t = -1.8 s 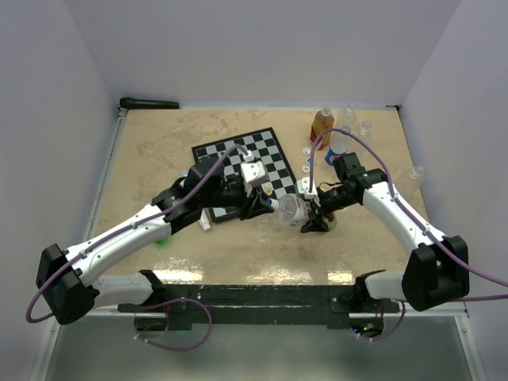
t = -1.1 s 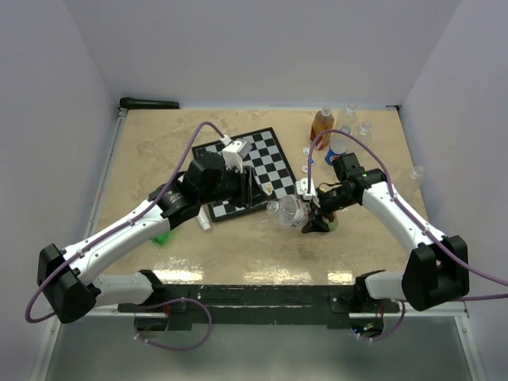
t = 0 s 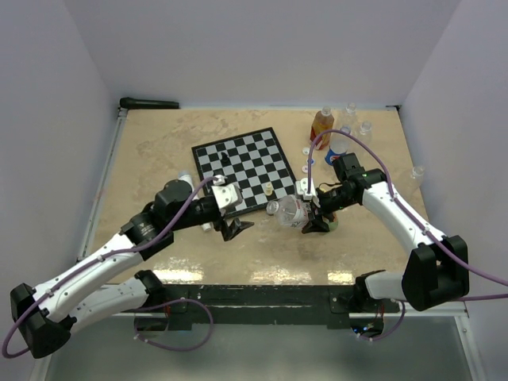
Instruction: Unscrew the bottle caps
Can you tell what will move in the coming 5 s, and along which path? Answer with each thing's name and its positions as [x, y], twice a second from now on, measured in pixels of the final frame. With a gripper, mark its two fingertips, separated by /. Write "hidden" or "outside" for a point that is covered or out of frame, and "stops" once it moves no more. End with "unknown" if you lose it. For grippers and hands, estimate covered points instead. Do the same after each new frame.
clear bottle with fruit label: [302, 214] [302, 214] [302, 214] [296, 218] [282, 218] [246, 195] [196, 154] [163, 134] [157, 135] stops
robot's left gripper: [242, 192]/[254, 222] [264, 192]/[273, 220] [274, 200]/[278, 219] [276, 206]/[278, 215] [267, 202]/[270, 211] [229, 179]/[236, 187] [176, 135]/[186, 138] [146, 118]/[156, 118] [140, 118]/[153, 117] [134, 113]/[153, 111] [136, 119]/[166, 117]

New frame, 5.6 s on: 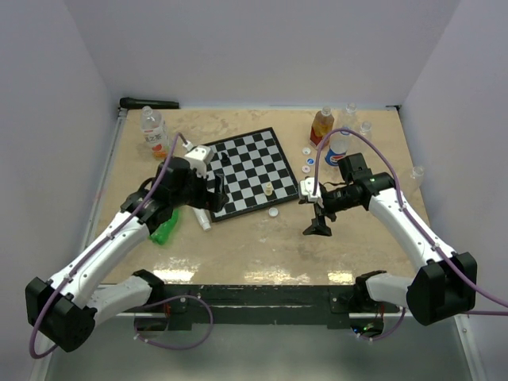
robot's left gripper: [202, 190]/[227, 198] [212, 205]/[237, 214] [214, 208]/[240, 216] [222, 214]/[247, 222] [227, 217]/[252, 226] [231, 220]/[255, 229] [234, 222]/[258, 231] [245, 220]/[261, 227] [263, 213]/[269, 215] [266, 210]/[272, 212] [268, 211]/[270, 212]

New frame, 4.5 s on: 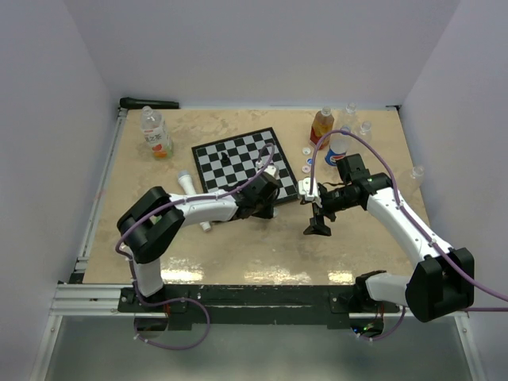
robot's left gripper: [266, 210]/[272, 212] [268, 211]/[270, 212] [255, 217]/[255, 217] [213, 188]/[213, 188] [196, 181]/[196, 181] [190, 177]/[190, 177] [183, 171]/[183, 171] [165, 165]/[165, 165] [152, 170]/[155, 169] [148, 169]/[157, 167] [155, 174]/[174, 172]

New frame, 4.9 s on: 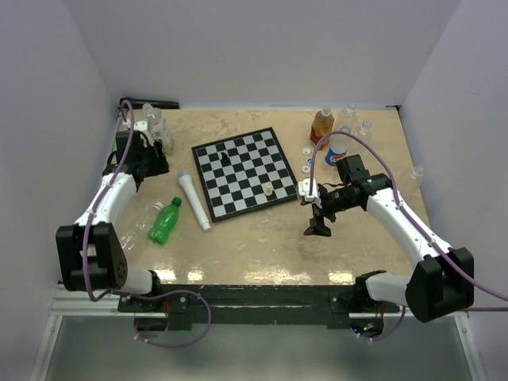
green plastic bottle: [164, 221] [164, 221] [164, 222] [165, 222] [166, 222] [168, 220] [185, 211] [220, 209] [247, 202] [255, 198] [263, 193]
robot's left gripper: [150, 168]/[167, 165] [163, 192]/[186, 191] [162, 206]/[179, 206] [167, 203]/[182, 204] [169, 205]/[182, 207] [169, 201]/[179, 201] [183, 185]/[192, 185] [221, 183]/[228, 184] [252, 178]/[258, 180] [256, 173]/[262, 174] [261, 166]/[267, 167]
robot's right gripper: [304, 233]/[301, 205] [304, 233]/[301, 204] [305, 233]/[301, 205] [305, 233]/[301, 205] [305, 233]/[301, 205] [305, 233]/[301, 205] [305, 234]/[301, 205] [300, 238]/[294, 210] [289, 239]/[279, 213] [282, 226]/[279, 198] [266, 211]/[272, 192]

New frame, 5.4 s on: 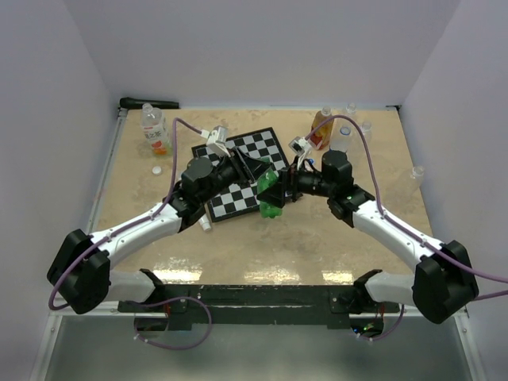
green plastic bottle: [268, 190] [273, 185] [277, 190] [296, 194] [298, 200] [299, 203] stops
robot's left gripper: [265, 163]/[271, 163] [263, 160]/[269, 159] [229, 162]/[250, 169] [224, 176]/[243, 197] [238, 185]/[252, 209] [245, 188]/[256, 214] [247, 189]/[257, 215] [248, 190]/[257, 216] [250, 192]/[259, 218] stops
robot's right gripper: [257, 196]/[269, 185] [260, 192]/[265, 187] [269, 201]/[275, 190] [292, 208]/[295, 192] [295, 213]/[296, 197] [296, 216]/[296, 200] stops

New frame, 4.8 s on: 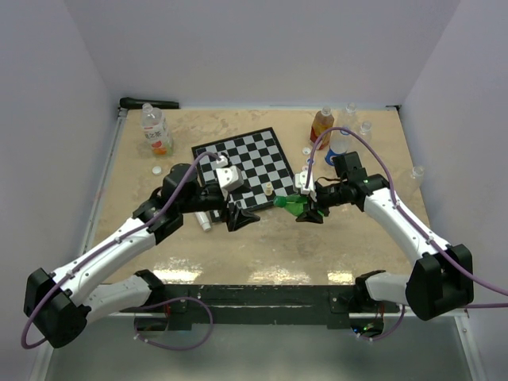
robot's left gripper: [251, 191]/[260, 217] [262, 187]/[268, 212] [277, 196]/[280, 213] [280, 198]/[281, 207] [277, 200]/[282, 203] [273, 199]/[279, 200] [245, 178]/[265, 192] [239, 182]/[252, 213] [254, 185]/[261, 218] [262, 184]/[266, 216] [261, 183]/[266, 216]

